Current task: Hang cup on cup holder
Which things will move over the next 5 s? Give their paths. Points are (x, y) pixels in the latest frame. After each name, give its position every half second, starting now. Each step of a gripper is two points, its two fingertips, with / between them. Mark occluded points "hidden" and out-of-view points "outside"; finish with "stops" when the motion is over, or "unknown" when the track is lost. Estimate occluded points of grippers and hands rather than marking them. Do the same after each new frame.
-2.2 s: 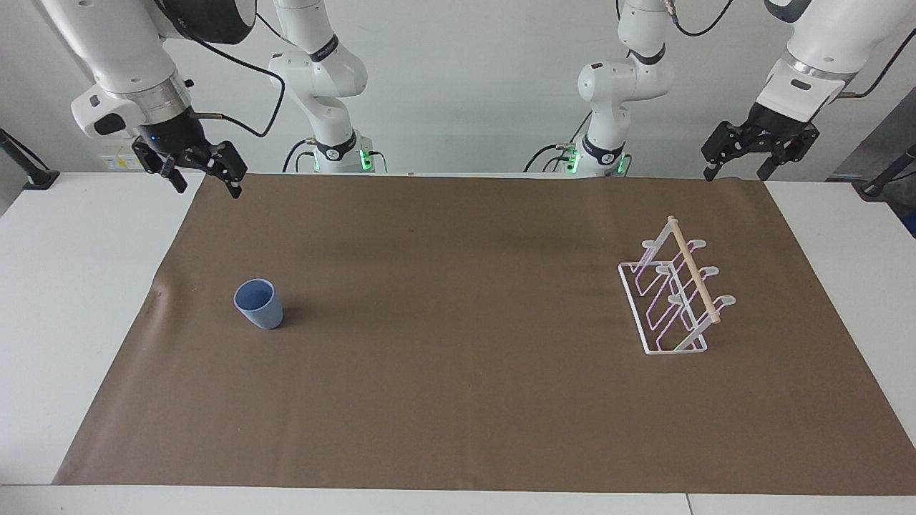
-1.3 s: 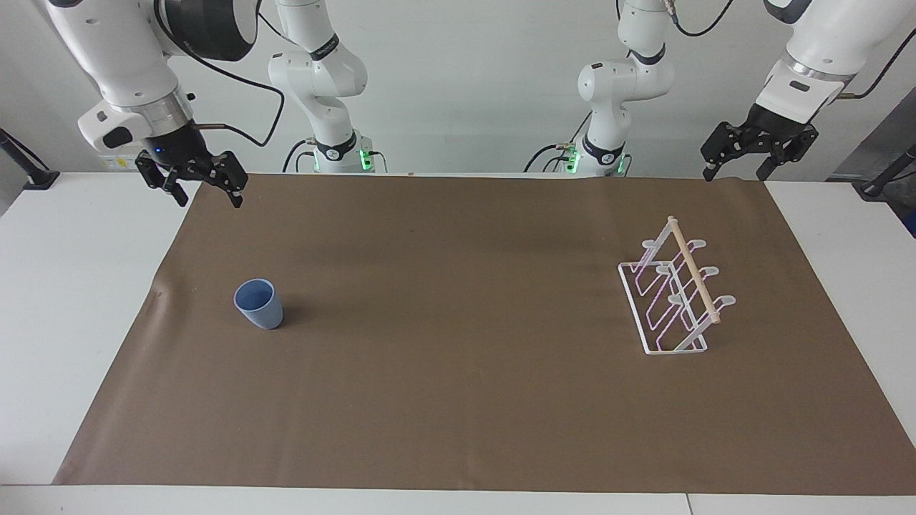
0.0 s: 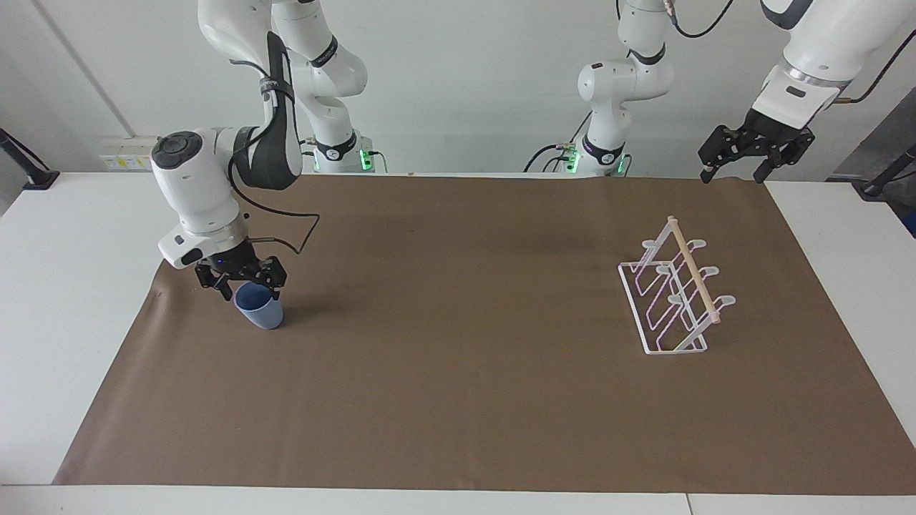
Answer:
blue cup: (259, 305) (259, 305) (259, 305) (261, 305) (266, 306) (306, 297) (383, 273) (491, 215) (553, 181) (573, 167) (582, 162)
robot's left gripper: (708, 179)/(757, 178) (708, 179)/(757, 178) (708, 179)/(757, 179) (707, 180)/(756, 179) (707, 179)/(756, 179) (707, 179)/(756, 178) (700, 179)/(747, 179) (680, 173)/(709, 177) (664, 180)/(666, 182) (682, 185)/(657, 179) (664, 186)/(634, 176)
robot's right gripper: (232, 298)/(276, 298) (258, 302)/(301, 300) (267, 303)/(308, 301) (283, 305)/(292, 305) (281, 306)/(284, 306) (315, 296)/(317, 296) (396, 261)/(398, 259) (499, 198)/(501, 196) (564, 160)/(565, 157) (578, 150)/(580, 147) (585, 142)/(587, 139)

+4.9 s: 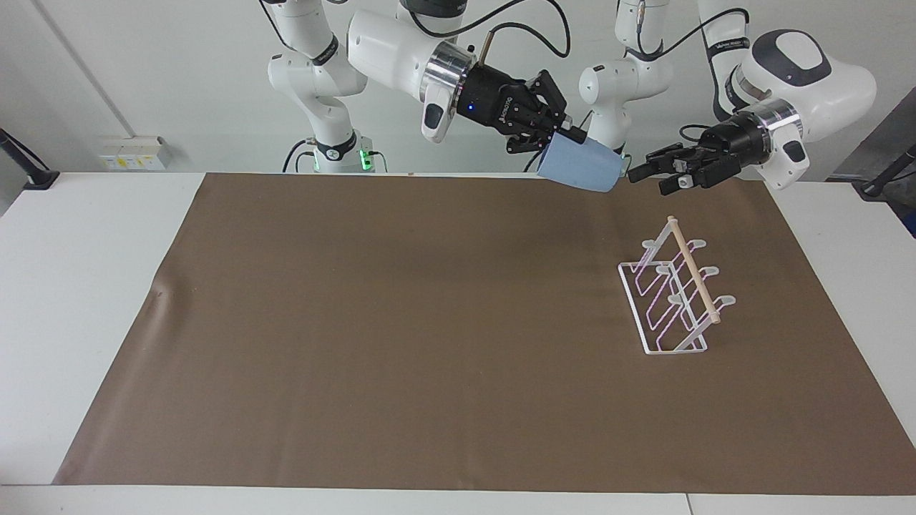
blue cup: (581, 163) (585, 157) (590, 157) (589, 159) (586, 160) (583, 160) (589, 166) (609, 181) (635, 198) (665, 218) (690, 254)
robot's left gripper: (664, 187)/(634, 177) (663, 174)/(628, 166) (634, 167)/(605, 159) (628, 167)/(600, 160) (619, 169)/(599, 164) (618, 168)/(599, 164) (619, 170)/(600, 167) (643, 185)/(629, 184) (662, 194)/(658, 196) (688, 210)/(699, 212) (706, 242)/(723, 241)
robot's right gripper: (584, 143)/(586, 140) (591, 137)/(593, 134) (597, 137)/(598, 134) (596, 138)/(598, 135) (593, 140)/(595, 137) (587, 149)/(603, 125) (564, 170)/(594, 125) (553, 177)/(583, 132) (477, 224)/(508, 191) (393, 261)/(432, 237) (293, 270)/(340, 259)

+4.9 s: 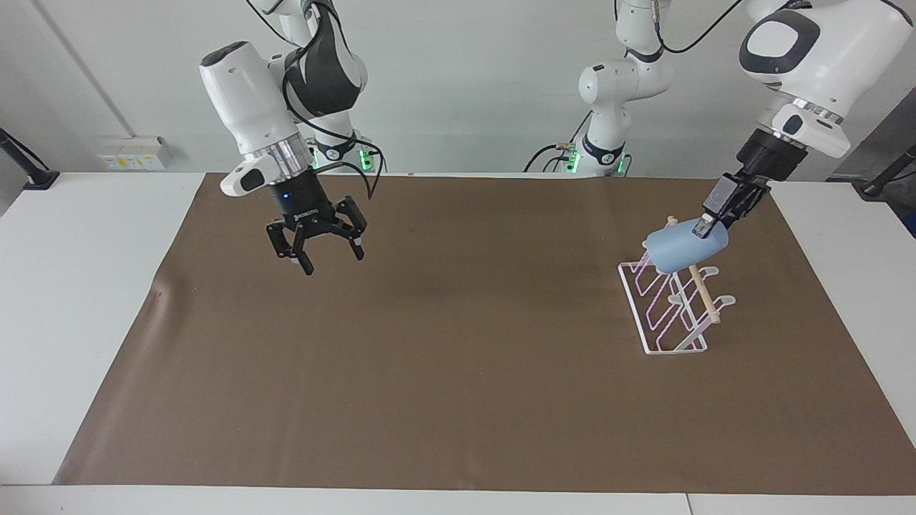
blue cup: (686, 245) (701, 280) (694, 300) (689, 302) (683, 304) (658, 313) stops
robot's left gripper: (702, 234)/(717, 235) (712, 269)/(733, 266) (702, 291)/(725, 287) (694, 294)/(719, 290) (692, 294)/(718, 290) (689, 284)/(728, 279) (698, 228)/(744, 225) (699, 201)/(749, 203) (702, 187)/(752, 189) (708, 177)/(758, 178) (716, 177)/(766, 178)
robot's right gripper: (314, 273)/(360, 259) (251, 248)/(299, 241) (227, 208)/(276, 205) (225, 185)/(274, 184) (215, 184)/(264, 184) stops

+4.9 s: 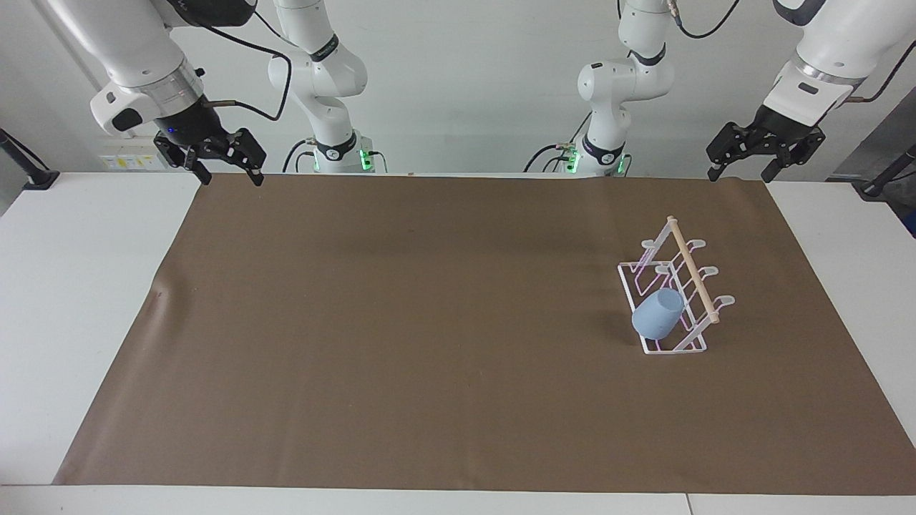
robot's right gripper: (210, 181)/(259, 182) (210, 181)/(259, 182) (210, 181)/(259, 182) (210, 181)/(259, 182) (211, 181)/(259, 182) (200, 183)/(254, 180) (170, 198)/(226, 194) (149, 194)/(205, 193) (171, 202)/(227, 199) (178, 218)/(232, 214) (174, 212)/(229, 209)

